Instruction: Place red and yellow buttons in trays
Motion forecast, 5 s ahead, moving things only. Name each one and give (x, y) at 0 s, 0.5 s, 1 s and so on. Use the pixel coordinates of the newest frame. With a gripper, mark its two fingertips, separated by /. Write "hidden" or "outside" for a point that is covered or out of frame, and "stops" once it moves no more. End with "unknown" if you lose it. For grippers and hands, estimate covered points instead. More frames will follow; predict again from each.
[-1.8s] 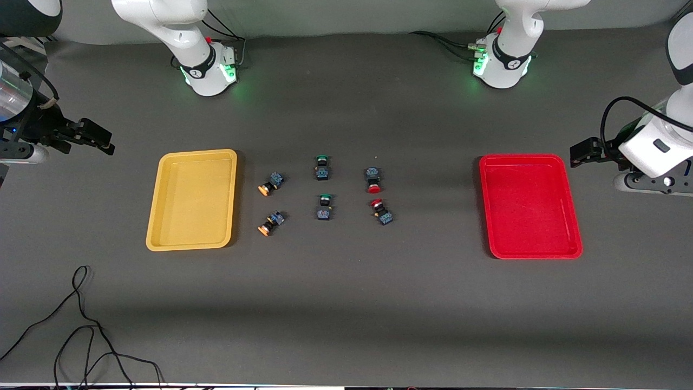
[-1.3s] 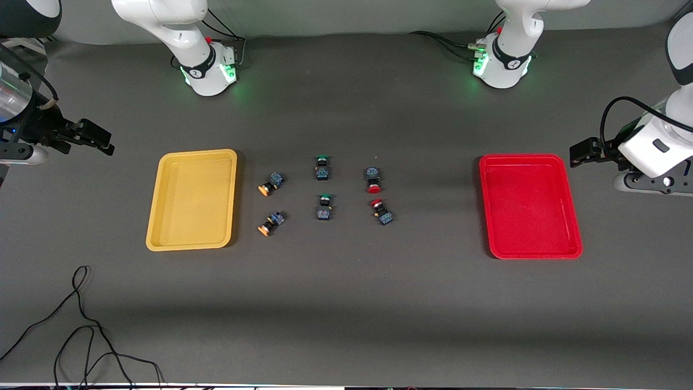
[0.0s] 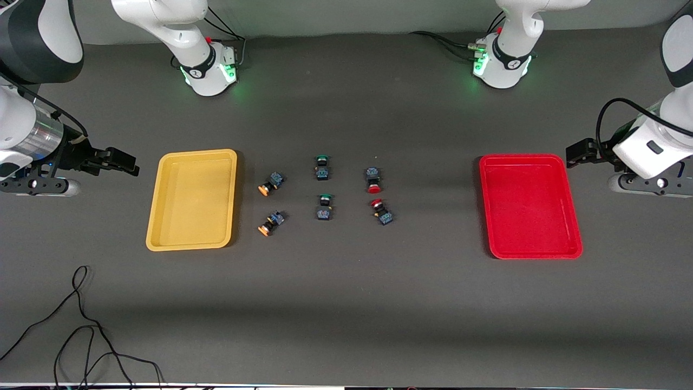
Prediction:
yellow push button: (271, 183) (271, 183) (271, 183) (271, 183) (271, 183) (271, 183) (271, 183) (270, 183) (268, 184) (266, 186) (250, 181)
red push button: (372, 180) (372, 180) (372, 180) (372, 180) (372, 180) (372, 180) hidden hidden hidden hidden (511, 192)
robot's left gripper: (570, 164)/(614, 167) (520, 164)/(562, 166) (458, 157)/(496, 155) (376, 137)/(411, 136) (355, 163)/(386, 162) (357, 178)/(385, 176) (360, 182)/(385, 180) (366, 183)/(378, 182) (387, 188)/(401, 186) (479, 189)/(493, 187) (506, 197)/(518, 195)
robot's right gripper: (101, 172)/(137, 173) (155, 170)/(186, 181) (185, 177)/(211, 193) (204, 178)/(229, 195) (206, 178)/(230, 194) (227, 173)/(249, 191) (243, 170)/(264, 187) (251, 172)/(271, 188) (259, 177)/(278, 192) (268, 181)/(278, 188) (253, 180)/(262, 187)

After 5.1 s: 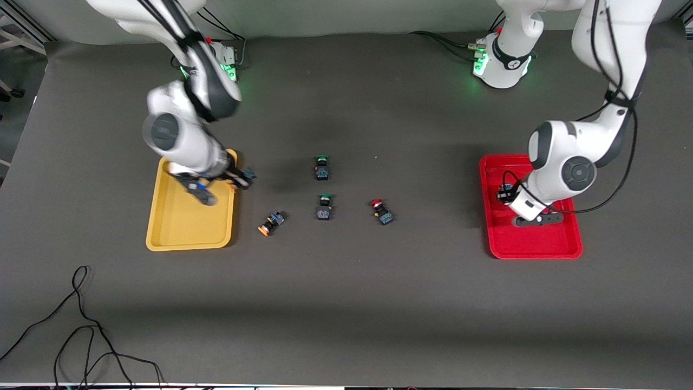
yellow push button: (240, 178) (189, 172) (183, 178) (186, 179) (190, 181) (192, 182) hidden (192, 182) stops
yellow push button: (272, 223) (272, 223) (272, 223) (272, 223) (272, 223) (272, 223) (272, 223) (272, 223) (272, 223) (229, 218) (196, 215)
red push button: (382, 212) (382, 212) (382, 212) hidden hidden hidden hidden (468, 198) (555, 199) (553, 201) (545, 203)
robot's left gripper: (501, 199)/(513, 198) (499, 202)/(523, 200) (498, 201)/(531, 198) (406, 208)/(437, 197) (371, 217)/(397, 205) (376, 221)/(394, 212) (379, 219)/(390, 213) (451, 211)/(465, 208) (554, 204)/(568, 205) (540, 206)/(553, 208) (543, 205)/(573, 209)
robot's right gripper: (239, 176)/(248, 184) (188, 170)/(197, 177) (182, 175)/(191, 181) (183, 176)/(194, 184) (174, 180)/(194, 194) (186, 197)/(209, 214) (242, 212)/(266, 228) (258, 215)/(280, 231) (262, 220)/(274, 229) (248, 221)/(255, 227) (183, 213)/(190, 219)

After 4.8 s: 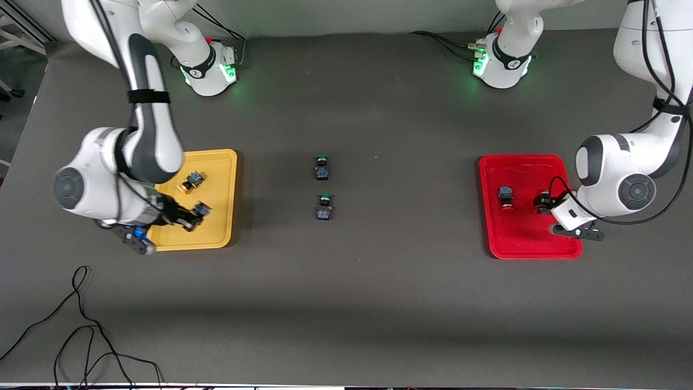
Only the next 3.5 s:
robot's left gripper: (538, 205)/(560, 208) (567, 202)/(602, 206) (590, 167)/(632, 171) (572, 157)/(616, 162) (580, 157)/(624, 160) stops
robot's right gripper: (194, 216)/(202, 221) (184, 214)/(192, 218) (187, 216)/(195, 221) (187, 217)/(197, 224) (167, 218)/(188, 230) (116, 203)/(139, 211) (101, 176)/(133, 181) (97, 154)/(135, 157)

